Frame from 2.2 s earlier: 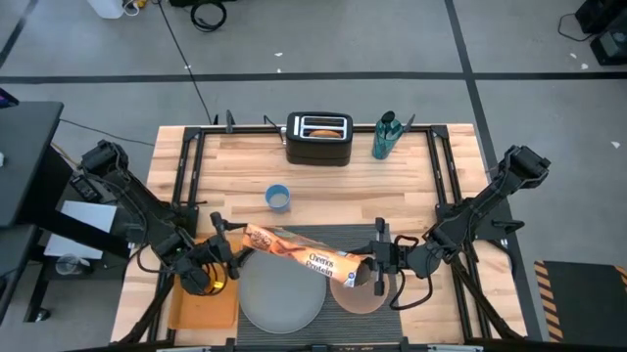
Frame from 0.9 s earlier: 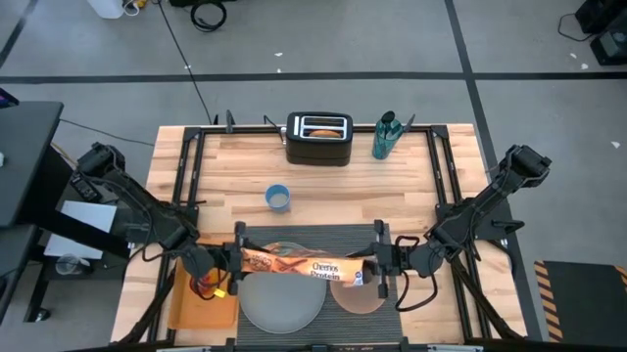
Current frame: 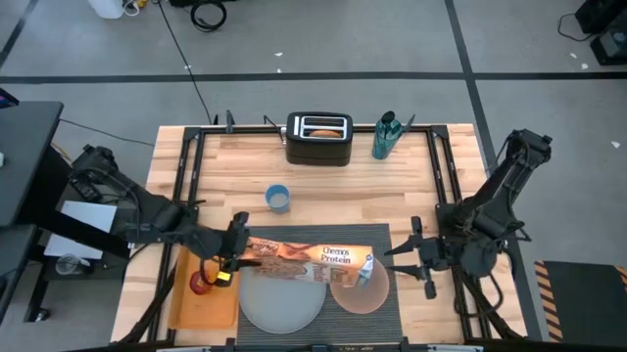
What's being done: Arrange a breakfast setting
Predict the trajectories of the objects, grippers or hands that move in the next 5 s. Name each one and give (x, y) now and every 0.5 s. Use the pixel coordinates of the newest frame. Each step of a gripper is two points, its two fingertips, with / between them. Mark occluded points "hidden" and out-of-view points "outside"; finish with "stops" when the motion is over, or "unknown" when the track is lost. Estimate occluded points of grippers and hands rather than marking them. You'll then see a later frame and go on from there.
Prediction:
orange Cheerios cereal box: (307, 262) (318, 260) stops
robot's left gripper: (264, 251)/(261, 264) (274, 248)/(272, 260) (279, 245)/(278, 258) (279, 245)/(277, 257) (274, 240)/(272, 253) stops
robot's right gripper: (387, 267)/(385, 255) (398, 274)/(395, 262) (398, 273)/(395, 260) stops

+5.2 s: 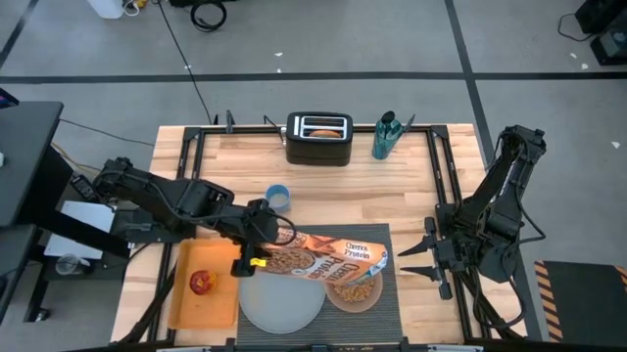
robot's right gripper: (400, 269)/(398, 256) (400, 269)/(398, 256) (400, 269)/(398, 257) (399, 269)/(397, 256) (399, 268)/(397, 256) (399, 268)/(397, 255) (399, 268)/(397, 255) (395, 266)/(394, 254) (381, 262)/(380, 251) (384, 267)/(382, 255) (384, 266)/(383, 254)

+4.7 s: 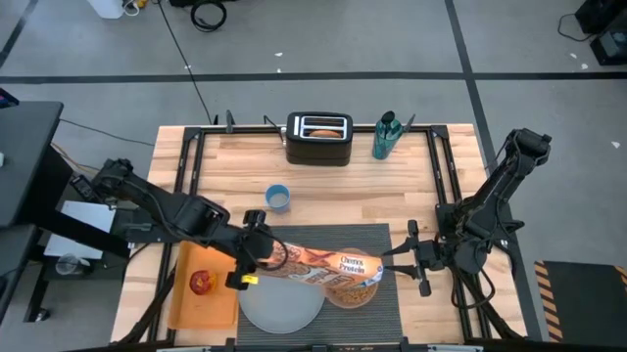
orange Cheerios cereal box: (313, 265) (315, 262) (315, 262) (311, 261) (306, 261) (303, 259) (301, 254) (298, 227) (299, 197) (307, 187) (316, 186)
robot's left gripper: (270, 251)/(267, 265) (269, 248)/(266, 262) (270, 251)/(266, 264) (265, 249)/(262, 262) (264, 249)/(260, 261) (268, 249)/(264, 261) (266, 245)/(262, 258) (263, 225)/(260, 238) (263, 206)/(262, 219) (278, 203)/(277, 216) (284, 198)/(284, 211)
robot's right gripper: (384, 267)/(383, 255) (384, 266)/(383, 254) (384, 265)/(383, 254) (384, 265)/(383, 253) (384, 261)/(383, 249) (383, 260)/(383, 248) (390, 254)/(390, 241) (388, 245)/(390, 232) (362, 229)/(362, 214) (342, 215)/(343, 188) (336, 207)/(336, 184)

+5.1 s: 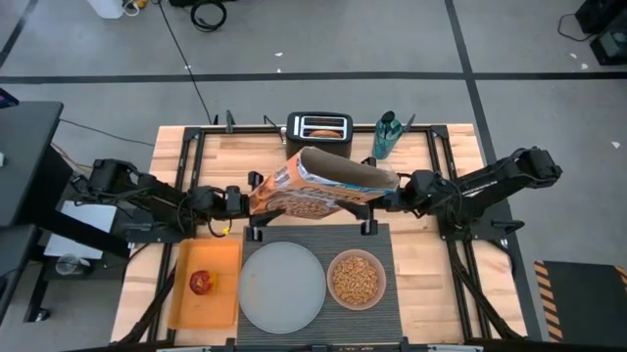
orange Cheerios cereal box: (318, 186) (320, 190) (323, 195) (322, 199) (311, 190) (284, 168) (256, 147) (228, 136) (215, 130) (205, 127) (197, 127)
robot's left gripper: (284, 197)/(284, 210) (284, 188)/(286, 204) (277, 182)/(282, 205) (292, 185)/(294, 208) (293, 193)/(294, 199) (274, 187)/(274, 187) (239, 163)/(239, 164) (216, 156)/(216, 156) (211, 150)/(211, 150) (202, 148)/(202, 148) (194, 148)/(195, 148)
robot's right gripper: (335, 203)/(335, 186) (334, 198)/(333, 195) (343, 198)/(342, 196) (340, 207)/(340, 204) (340, 209)/(340, 203) (368, 206)/(367, 188) (373, 216)/(372, 200) (372, 221)/(371, 205) (368, 225)/(367, 208) stops

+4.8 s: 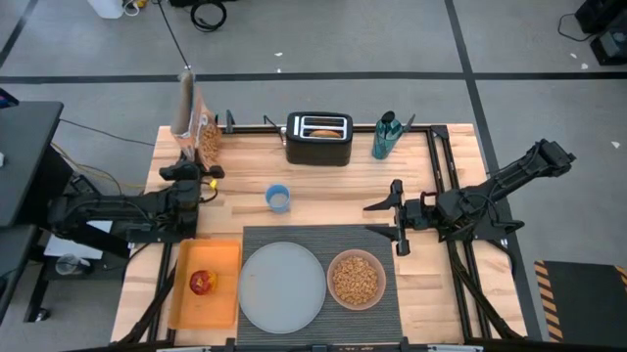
robot's left gripper: (196, 149)/(196, 149) (193, 149)/(194, 149) (186, 147)/(200, 145) (168, 122)/(190, 123) (149, 95)/(175, 102) (237, 164)/(240, 188) (257, 184)/(261, 201) (270, 187)/(275, 205) stops
robot's right gripper: (365, 227)/(364, 210) (365, 227)/(364, 210) (365, 227)/(363, 210) (365, 227)/(363, 210) (364, 226)/(363, 209) (355, 197)/(358, 182) (336, 158)/(340, 145) (330, 141)/(333, 128) (323, 136)/(323, 125) stops

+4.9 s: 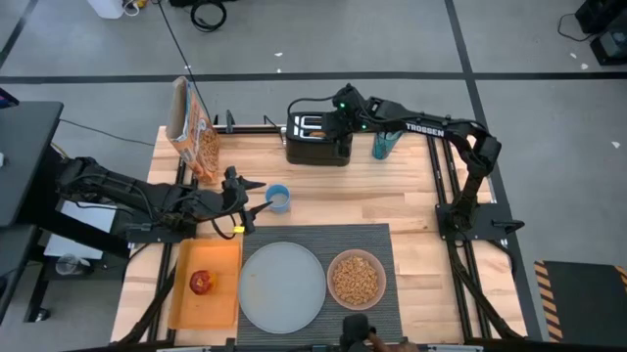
bagel half: (324, 137) (324, 137) (324, 137) (324, 137) (324, 137) (324, 136) (323, 131) (319, 144) (312, 198) (304, 258) (301, 283)
robot's left gripper: (266, 185)/(272, 202) (266, 185)/(272, 202) (266, 185)/(272, 202) (266, 185)/(272, 202) (266, 186)/(271, 202) (266, 186)/(271, 202) (266, 186)/(271, 202) (266, 186)/(271, 202) (267, 187)/(271, 204) (264, 186)/(269, 203) (260, 204)/(258, 223)
robot's right gripper: (324, 138)/(324, 128) (326, 135)/(327, 126) (326, 134)/(326, 129) (325, 135)/(325, 129) (324, 136)/(325, 127) (323, 134)/(324, 127) (323, 126)/(324, 123) (322, 119)/(322, 115) (311, 202)/(309, 199) (300, 249)/(297, 246) (295, 275)/(293, 272)

